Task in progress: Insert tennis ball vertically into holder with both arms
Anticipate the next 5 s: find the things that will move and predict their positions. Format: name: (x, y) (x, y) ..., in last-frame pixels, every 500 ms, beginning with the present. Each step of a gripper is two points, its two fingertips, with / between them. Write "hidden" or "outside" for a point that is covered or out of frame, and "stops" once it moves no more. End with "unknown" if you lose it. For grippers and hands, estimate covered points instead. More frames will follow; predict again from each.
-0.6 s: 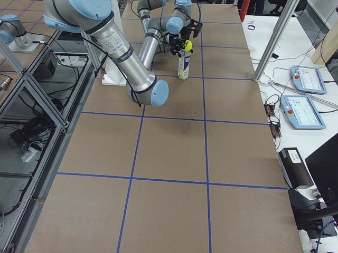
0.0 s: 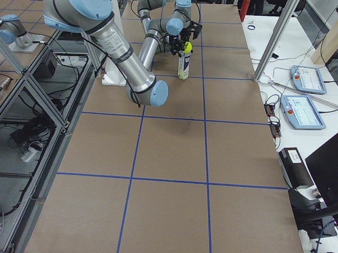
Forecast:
robot's left gripper: (192, 52)/(182, 57) (192, 52)/(182, 57) (192, 52)/(182, 56) (192, 43)/(181, 47) (200, 33)/(192, 39) (207, 28)/(202, 34) (212, 25)/(209, 31) (215, 17)/(213, 23) (206, 12)/(205, 16) (199, 8)/(199, 12) (197, 7)/(197, 10)
robot's right gripper: (187, 44)/(183, 51) (187, 43)/(182, 52) (189, 43)/(183, 53) (193, 49)/(187, 59) (196, 56)/(191, 66) (202, 69)/(198, 80) (212, 86)/(210, 97) (218, 101)/(218, 112) (218, 121)/(219, 135) (207, 143)/(208, 159) (200, 152)/(202, 169)

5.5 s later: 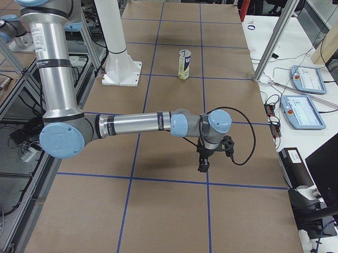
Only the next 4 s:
robot's left gripper: outside/(195, 4) outside/(190, 2) outside/(186, 1) stops
robot's right gripper: (199, 152)/(200, 170) (198, 152)/(200, 169) (195, 150)/(197, 167) stops

